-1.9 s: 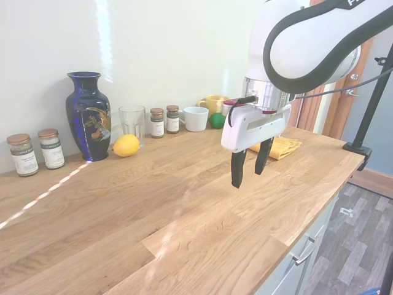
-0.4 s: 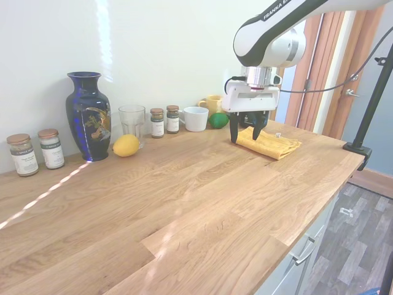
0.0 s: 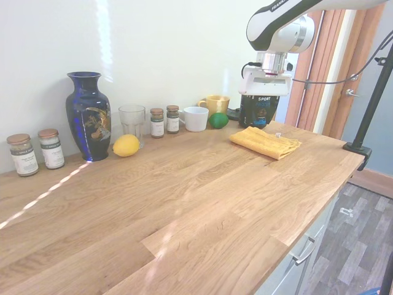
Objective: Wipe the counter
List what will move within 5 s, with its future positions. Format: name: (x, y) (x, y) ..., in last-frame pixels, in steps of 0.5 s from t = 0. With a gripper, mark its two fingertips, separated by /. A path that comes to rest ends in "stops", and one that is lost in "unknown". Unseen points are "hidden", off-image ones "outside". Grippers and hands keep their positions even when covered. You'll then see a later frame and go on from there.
yellow folded towel: (265, 143) (265, 143) (265, 143) (264, 143) (263, 143) (261, 143) (259, 144) (254, 146) (232, 156) (211, 166) (188, 181)
robot gripper: (249, 125)/(268, 124) (252, 130)/(270, 128) (246, 141)/(263, 140) (246, 141)/(262, 140) (248, 141)/(260, 139) (249, 142)/(258, 139) (248, 143)/(255, 140) (243, 146)/(248, 142) (221, 155)/(227, 151) (199, 165)/(205, 160) (175, 180)/(181, 174)

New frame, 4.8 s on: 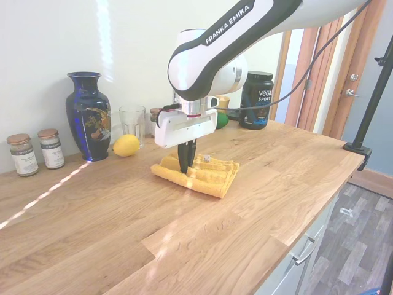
yellow folded towel: (196, 175) (175, 191) (157, 207) (150, 218) (163, 208) (190, 187) (224, 167) (248, 157) (267, 148) (282, 142) (286, 141)
robot gripper: (184, 173)/(190, 168) (161, 191)/(168, 184) (141, 208)/(148, 200) (134, 219)/(141, 211) (147, 209)/(154, 201) (176, 186)/(182, 179) (211, 165)/(217, 160) (237, 154)/(243, 150) (257, 147)/(261, 143) (272, 141)/(276, 138) (275, 139)/(281, 136)

